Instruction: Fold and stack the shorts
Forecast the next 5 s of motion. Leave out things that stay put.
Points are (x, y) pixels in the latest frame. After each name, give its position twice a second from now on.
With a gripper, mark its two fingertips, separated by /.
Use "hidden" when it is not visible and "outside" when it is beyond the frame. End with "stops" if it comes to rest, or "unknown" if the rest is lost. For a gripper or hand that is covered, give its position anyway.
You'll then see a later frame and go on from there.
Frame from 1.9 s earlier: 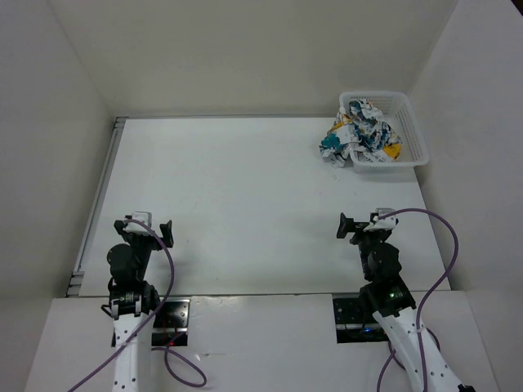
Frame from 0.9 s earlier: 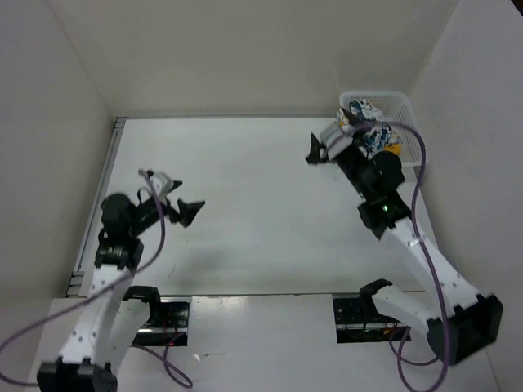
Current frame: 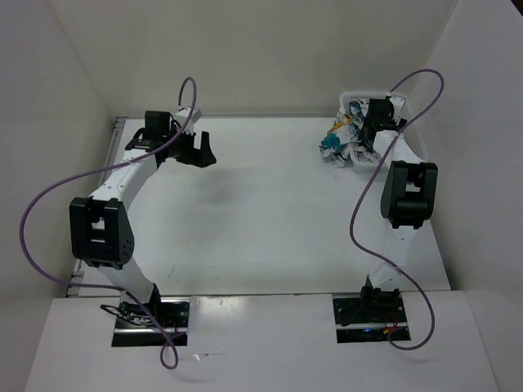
patterned white, teal and yellow shorts: (360, 135) (360, 135) (356, 134) (328, 129) (268, 136) (261, 173) (261, 173) (263, 172) (267, 169) (285, 168) (290, 163)
robot's left gripper: (196, 155)/(215, 160) (197, 156)/(216, 162) (199, 155)/(217, 161) (196, 148)/(215, 155) (159, 148)/(183, 152) (162, 168)/(185, 171) (174, 174)/(196, 179) (178, 182)/(198, 186) (217, 205)/(235, 216) (234, 188)/(253, 201) (245, 191)/(252, 196)
robot's right gripper: (372, 137)/(391, 143) (375, 143)/(375, 143) (373, 109)/(373, 109) (338, 52)/(338, 52) (283, 50)/(303, 49) (278, 151)/(300, 144) (292, 175)/(306, 175) (297, 180)/(297, 180) (299, 140)/(299, 140) (298, 126)/(298, 126) (297, 118)/(297, 118)

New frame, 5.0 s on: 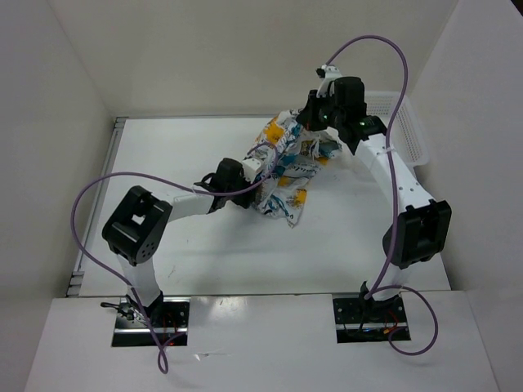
patterned white, teal and yellow shorts: (290, 163) (255, 129) (237, 145) (244, 189) (245, 187) (246, 185) (247, 168) (245, 170) stops
robot's left gripper: (244, 191)/(253, 198) (205, 124)/(205, 124) (205, 151)/(212, 154) (201, 207)/(215, 214) (202, 223)/(222, 234) (216, 229)/(216, 229) (215, 148)/(227, 154) (215, 145)/(238, 156) (164, 175)/(182, 175) (194, 182)/(212, 183) (226, 198)/(238, 204)
robot's right gripper: (297, 118)/(297, 118) (288, 73)/(288, 73) (283, 120)/(283, 120) (309, 206)/(311, 203) (315, 198)/(318, 195) (314, 195)/(315, 194) (298, 199)/(298, 199) (299, 199)/(299, 199) (301, 201)/(301, 201) stops

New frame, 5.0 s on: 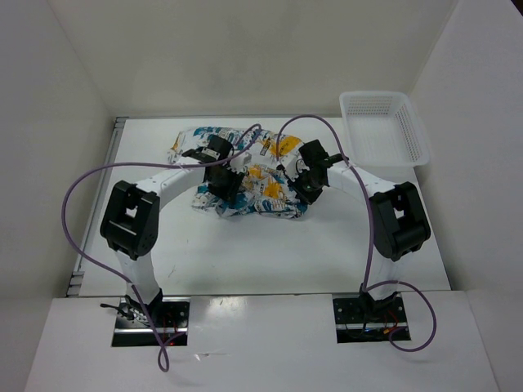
patterned white, teal and yellow shorts: (242, 170) (241, 170) (237, 180) (244, 186) (251, 191) (253, 193) (253, 193) (253, 188) stops
robot's left gripper: (226, 199)/(234, 203) (176, 184)/(178, 184) (148, 208)/(164, 208) (181, 237)/(192, 239) (175, 220)/(185, 220) (177, 204)/(191, 205) (188, 203)/(191, 204) (164, 174)/(169, 173) (187, 184)/(194, 184) (191, 227)/(204, 229) (200, 238)/(200, 238)
robot's right gripper: (303, 202)/(303, 202) (304, 202)/(304, 202) (310, 204)/(310, 204) (318, 209)/(318, 209) (325, 218)/(331, 193) (289, 202)/(295, 188) (298, 224)/(298, 224) (303, 220)/(303, 220) (282, 200)/(282, 200) (305, 197)/(308, 192) (329, 217)/(335, 208)

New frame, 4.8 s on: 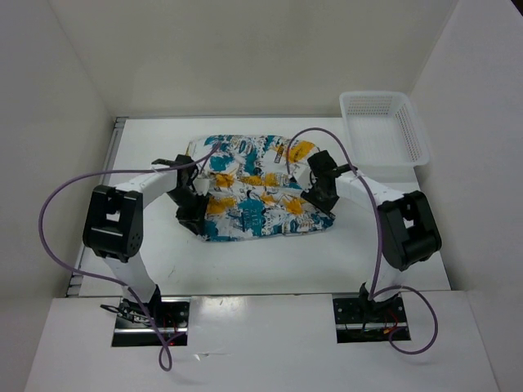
patterned white, teal and yellow shorts: (255, 188) (254, 188) (255, 189) (252, 182) (233, 130) (234, 159) (241, 191) (243, 198) stops
robot's left gripper: (199, 234)/(202, 234) (195, 238)/(195, 238) (194, 239)/(202, 239) (201, 245)/(202, 245) (166, 113)/(166, 113) (165, 189)/(165, 189) (159, 254)/(161, 254) (142, 217)/(154, 216) (181, 201)/(190, 202) (174, 209)/(184, 210) (184, 152)/(199, 153)
robot's right gripper: (323, 211)/(327, 205) (329, 223)/(337, 211) (330, 223)/(331, 221) (329, 222)/(330, 221) (294, 111)/(294, 111) (290, 191)/(290, 191) (312, 227)/(312, 227) (324, 229)/(328, 208) (298, 215)/(298, 215) (306, 243)/(306, 243) (269, 191)/(269, 191)

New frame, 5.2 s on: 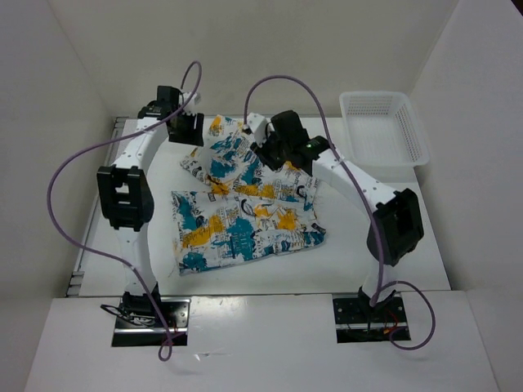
patterned white, teal and yellow shorts: (243, 198) (242, 199) (241, 200) (240, 201) (239, 206) (238, 209) (238, 200) (239, 194) (239, 218) (241, 224) (241, 225)
robot's left gripper: (188, 143)/(203, 145) (189, 162)/(194, 162) (172, 177)/(183, 179) (188, 108)/(208, 111) (198, 122)/(219, 126) (210, 132)/(223, 135) (219, 134)/(219, 134) (187, 109)/(187, 109) (183, 198)/(183, 198) (175, 242)/(181, 243) (186, 230)/(197, 233)
robot's right gripper: (262, 162)/(266, 157) (289, 156)/(302, 148) (294, 162)/(311, 152) (294, 160)/(306, 151) (288, 177)/(288, 176) (290, 179)/(290, 179) (297, 166)/(297, 166) (302, 157)/(302, 157) (303, 195)/(303, 195) (311, 225)/(309, 208) (286, 205)/(286, 200)

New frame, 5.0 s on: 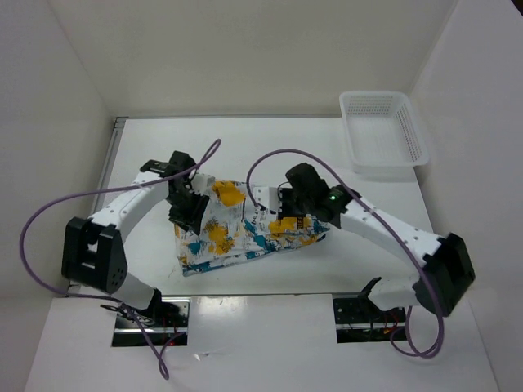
patterned white, teal and yellow shorts: (241, 225) (241, 223) (232, 168) (232, 166) (232, 166) (232, 166) (233, 166) (237, 168) (235, 171) (237, 172) (240, 195)
robot's left gripper: (189, 230)/(199, 233) (190, 233)/(199, 235) (190, 175)/(200, 176) (178, 168)/(188, 169) (184, 192)/(195, 192) (187, 185)/(197, 186) (190, 186)/(190, 186) (186, 207)/(187, 207) (176, 206)/(183, 207) (184, 194)/(192, 196) (178, 216)/(183, 217)
robot's right gripper: (284, 206)/(284, 203) (283, 223)/(283, 223) (266, 156)/(266, 156) (265, 156)/(273, 150) (295, 149)/(308, 144) (296, 163)/(310, 159) (305, 168)/(305, 168) (308, 164)/(309, 163) (295, 165)/(312, 160) (299, 163)/(302, 162) (300, 196)/(316, 192)

